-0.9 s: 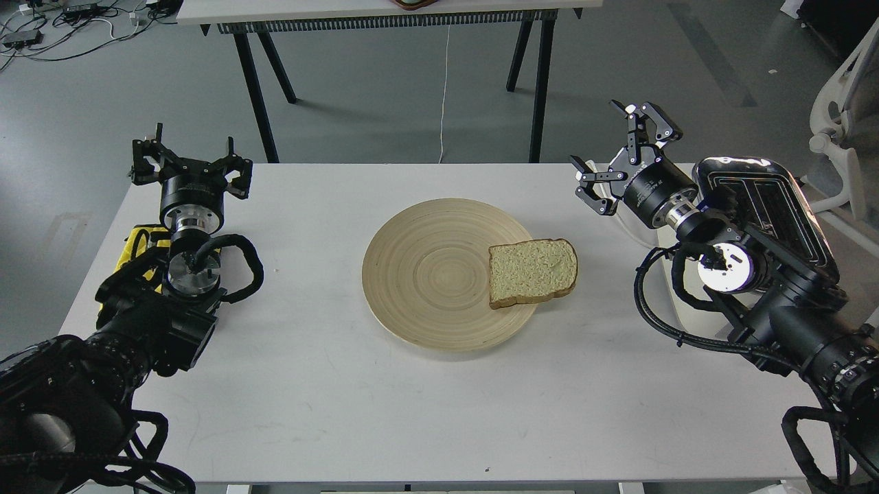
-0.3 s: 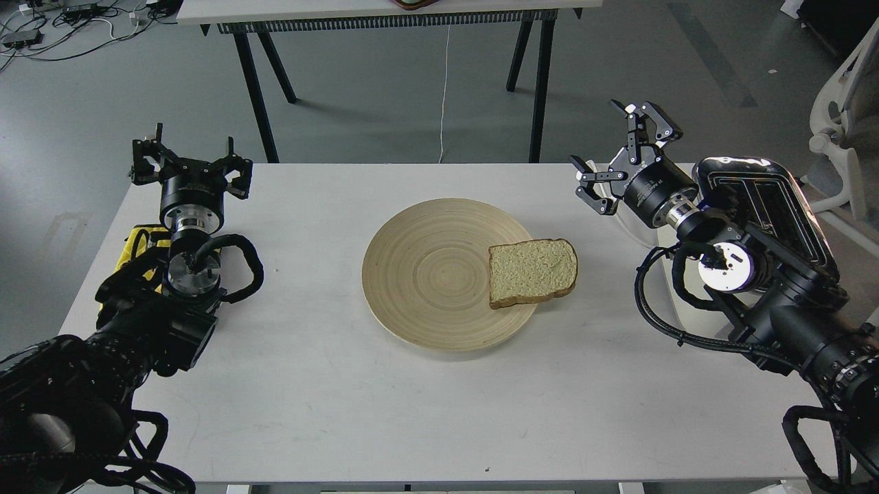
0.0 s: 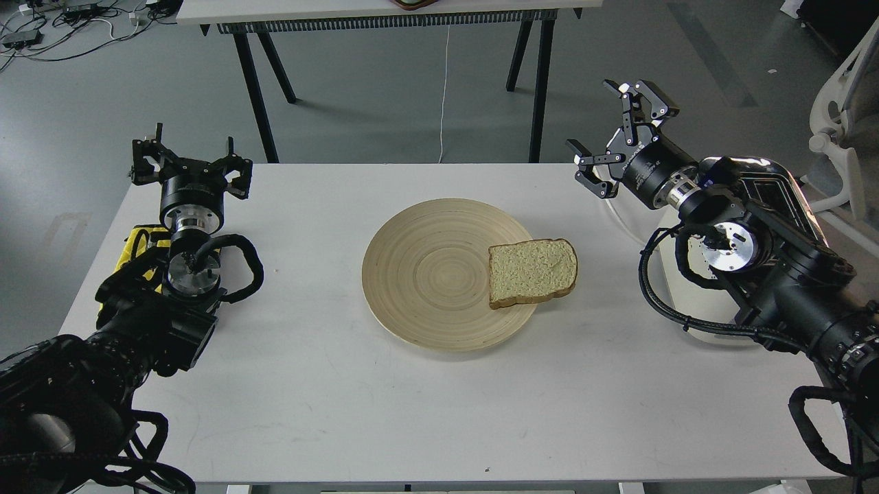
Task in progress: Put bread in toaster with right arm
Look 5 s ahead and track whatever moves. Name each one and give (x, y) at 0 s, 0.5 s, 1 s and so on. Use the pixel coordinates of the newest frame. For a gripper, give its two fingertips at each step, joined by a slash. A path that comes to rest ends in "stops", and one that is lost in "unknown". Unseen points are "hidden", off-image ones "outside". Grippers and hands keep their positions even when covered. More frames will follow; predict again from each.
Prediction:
slice of bread: (532, 272) (532, 272) (532, 272) (532, 272) (532, 272) (526, 273) (520, 271) (518, 267) (518, 248) (547, 180) (679, 101)
robot's right gripper: (607, 88)/(573, 141) (593, 104)/(597, 154) (582, 156)/(608, 193) (578, 199)/(609, 232) (542, 234)/(575, 262) (540, 243)/(563, 264) (544, 246)/(558, 259) (547, 247)/(556, 255) (547, 230)/(553, 235) (566, 152)/(571, 158) (729, 59)/(733, 67)

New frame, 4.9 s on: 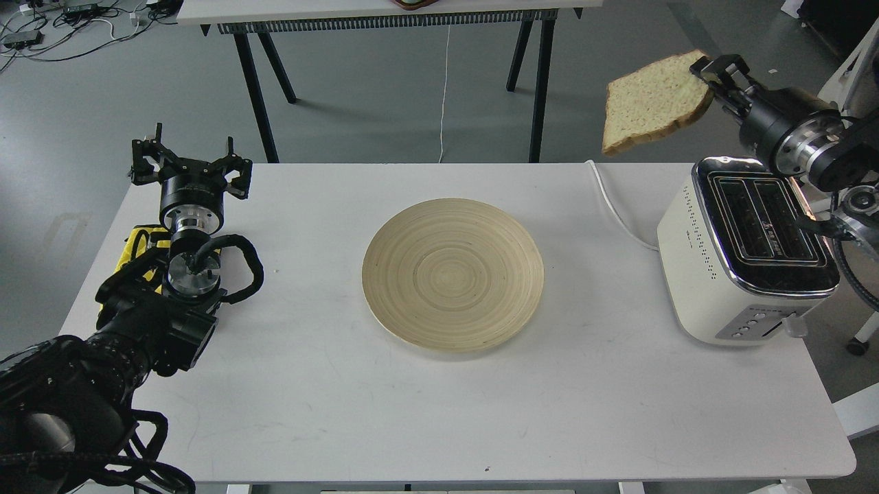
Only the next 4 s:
slice of bread: (657, 103) (792, 93) (808, 156) (802, 187) (778, 200) (759, 206) (751, 209) hidden (751, 207)
robot's right gripper: (691, 70)/(695, 78) (853, 59)/(859, 66) (861, 117)/(869, 122) (848, 152)/(857, 157) (808, 162)/(818, 167) (771, 181)/(804, 198) (724, 177)/(768, 203) (689, 149)/(723, 183) (576, 124)/(583, 176)

